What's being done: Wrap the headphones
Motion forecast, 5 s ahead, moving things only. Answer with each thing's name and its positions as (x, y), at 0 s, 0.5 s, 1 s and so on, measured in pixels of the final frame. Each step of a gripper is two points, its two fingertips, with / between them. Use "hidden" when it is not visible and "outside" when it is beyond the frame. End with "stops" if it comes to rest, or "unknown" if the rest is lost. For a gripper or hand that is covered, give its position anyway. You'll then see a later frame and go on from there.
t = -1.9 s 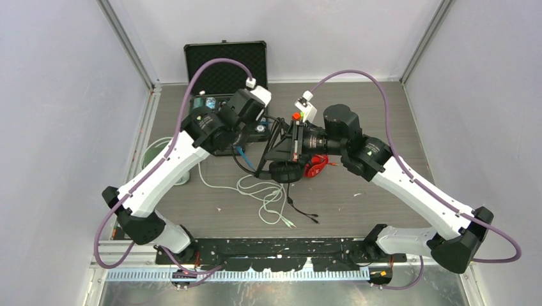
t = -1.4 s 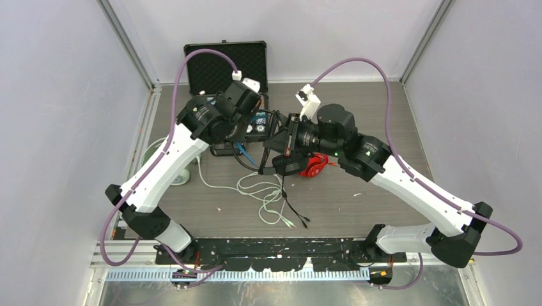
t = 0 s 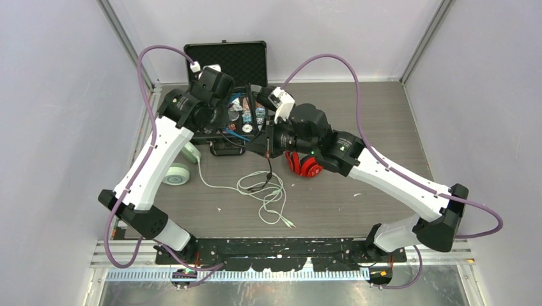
black and blue headphones: (253, 119) (258, 109) (261, 102) (263, 103) (263, 103) (265, 102) (267, 102) (269, 101) (272, 92) (274, 88) (276, 85)
robot's left gripper: (219, 121)/(222, 121) (223, 120)/(225, 119) (225, 116)/(228, 115) (224, 116)/(227, 116) (223, 112)/(226, 112) (227, 110)/(230, 110) (230, 110)/(233, 110) (232, 108)/(234, 107) (233, 104)/(236, 104) (235, 99)/(238, 99) (237, 99)/(240, 98)
robot's right gripper: (246, 149)/(247, 148) (255, 153)/(256, 152) (255, 163)/(256, 162) (253, 160)/(254, 159) (261, 156)/(262, 155) (254, 159)/(260, 153) (252, 161)/(259, 152) (256, 162)/(264, 154) (256, 166)/(264, 158) (258, 174)/(263, 169) (264, 172)/(264, 172)

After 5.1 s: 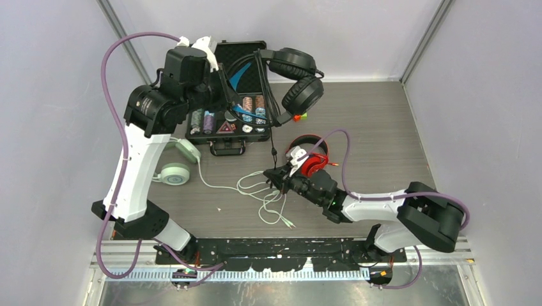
black and blue headphones: (276, 85) (274, 85) (269, 84) (264, 82) (276, 139) (267, 179) (268, 183) (282, 185) (321, 198) (343, 198) (350, 199)
robot's left gripper: (238, 99)/(240, 98) (235, 98)/(238, 97) (233, 97)/(235, 96) (218, 91)/(221, 91) (242, 133)/(244, 134) (247, 150)/(248, 152) (246, 137)/(247, 140) (260, 137)/(261, 140) (304, 160)/(305, 162) (333, 156)/(334, 158) (337, 169)/(338, 171)
robot's right gripper: (265, 171)/(266, 170) (276, 167)/(276, 167) (282, 161)/(282, 161) (281, 164)/(281, 163) (291, 158)/(292, 157) (302, 173)/(302, 173) (295, 177)/(296, 177) (306, 163)/(307, 163) (349, 182)/(350, 183) (378, 174)/(379, 175) (383, 179)/(384, 180)

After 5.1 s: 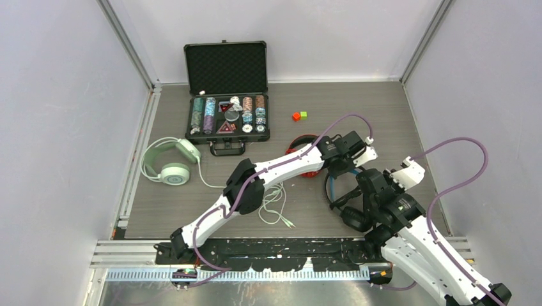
black and blue headphones: (351, 199) (351, 201) (353, 199) (354, 196) (355, 194) (355, 193) (356, 193) (356, 193) (356, 193) (362, 193) (364, 193)
robot's left gripper: (336, 171)/(337, 174) (332, 176)/(339, 188) (341, 164)/(351, 174) (342, 155)/(353, 166) (321, 132)/(335, 143) (284, 141)/(299, 153) (256, 143)/(272, 156) (219, 148)/(238, 160) (211, 147)/(233, 158) (217, 157)/(238, 164) (165, 161)/(183, 150)
robot's right gripper: (383, 182)/(384, 183) (382, 183)/(382, 184) (385, 184)/(385, 185) (385, 185)/(386, 186) (385, 183)/(385, 184) (385, 184)/(388, 188) (382, 174)/(389, 182) (332, 183)/(334, 184) (321, 189)/(322, 190) (330, 187)/(332, 188) (330, 178)/(334, 180)

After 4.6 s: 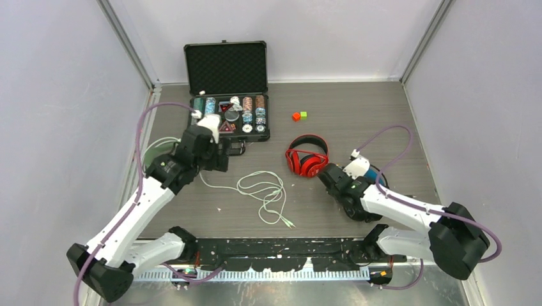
mint green headphones: (171, 161) (171, 161) (171, 161) (173, 160) (174, 154) (193, 148) (222, 148) (220, 152) (221, 150) (227, 150) (239, 155)
robot's left gripper: (203, 154)/(226, 158) (154, 166)/(169, 151) (158, 181)/(170, 162) (165, 182)/(172, 168) (161, 180)/(165, 173) (178, 164)/(184, 158) (198, 160)/(206, 156) (195, 164)/(203, 161) (194, 162)/(202, 159) (197, 162)/(205, 158) (204, 149)/(221, 144)
robot's right gripper: (335, 186)/(336, 187) (326, 172)/(332, 175) (329, 169)/(338, 172) (330, 167)/(340, 170) (327, 167)/(336, 171) (290, 148)/(305, 153) (225, 144)/(244, 150) (221, 156)/(240, 163) (228, 157)/(247, 166) (242, 165)/(250, 169) (260, 160)/(270, 161)

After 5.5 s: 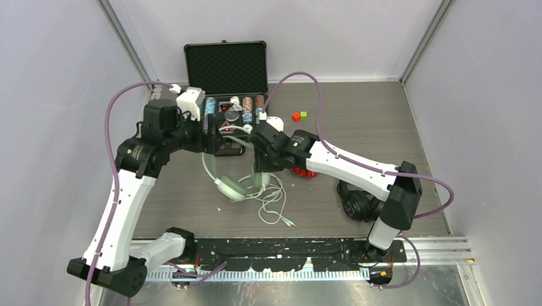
mint green headphones: (237, 164) (234, 171) (232, 176) (234, 176) (234, 176) (229, 172) (231, 151) (243, 134) (258, 132) (238, 119) (206, 95)
robot's left gripper: (203, 136)/(224, 141) (204, 141)/(223, 148) (205, 141)/(223, 152) (206, 146)/(220, 157) (212, 148)/(217, 153) (211, 144)/(212, 145) (198, 133)/(200, 133) (206, 117)/(208, 117) (220, 112)/(221, 113) (206, 100)/(208, 101) (151, 79)/(153, 79)
robot's right gripper: (257, 168)/(266, 168) (251, 173)/(261, 173) (251, 180)/(261, 180) (255, 181)/(264, 181) (255, 181)/(264, 181) (256, 170)/(270, 170) (278, 160)/(291, 153) (270, 178)/(278, 159) (265, 189)/(270, 176) (286, 174)/(291, 170) (319, 175)/(320, 175)

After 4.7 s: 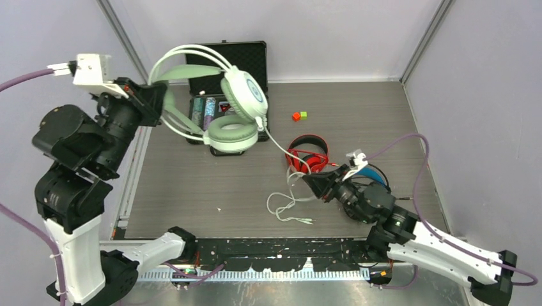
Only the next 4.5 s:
mint green headphones: (213, 100) (199, 91) (186, 93) (175, 94) (195, 103) (223, 114) (249, 128) (256, 122) (254, 118) (262, 124)
robot's left gripper: (164, 81)/(167, 81) (146, 79)/(149, 79) (130, 83)/(132, 82) (121, 84)/(124, 84) (106, 85)/(109, 84) (176, 98)/(178, 98) (208, 111)/(210, 111) (217, 104)/(218, 104) (213, 100)/(215, 100) (222, 101)/(223, 101)
robot's right gripper: (304, 175)/(307, 174) (330, 170)/(330, 170) (374, 165)/(375, 165) (392, 161)/(393, 161) (435, 160)/(435, 161) (318, 158)/(320, 158) (286, 179)/(296, 167) (275, 193)/(280, 177) (293, 194)/(298, 175) (271, 194)/(274, 183)

